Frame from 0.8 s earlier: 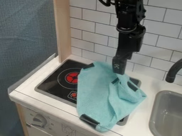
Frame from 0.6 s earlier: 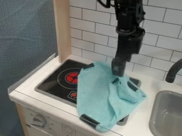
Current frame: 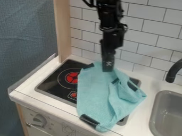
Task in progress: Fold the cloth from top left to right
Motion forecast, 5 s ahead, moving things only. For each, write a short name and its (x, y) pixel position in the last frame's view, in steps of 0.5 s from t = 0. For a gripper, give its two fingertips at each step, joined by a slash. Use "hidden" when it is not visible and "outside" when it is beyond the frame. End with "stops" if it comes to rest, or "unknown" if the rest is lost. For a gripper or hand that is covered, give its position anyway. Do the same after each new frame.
light blue cloth: (106, 95) (106, 95) (106, 95) (106, 95) (106, 95) (105, 93) (104, 92) (105, 91) (108, 93) (110, 98) (109, 99)
black robot gripper: (108, 71)/(105, 58) (92, 65)/(82, 54) (94, 68)/(81, 60) (94, 72)/(82, 67) (90, 73)/(84, 69) (87, 71)/(84, 69) (87, 68)/(84, 67) (95, 63)/(93, 61) (111, 63)/(109, 61) (121, 80)/(119, 77) (122, 88)/(120, 85)

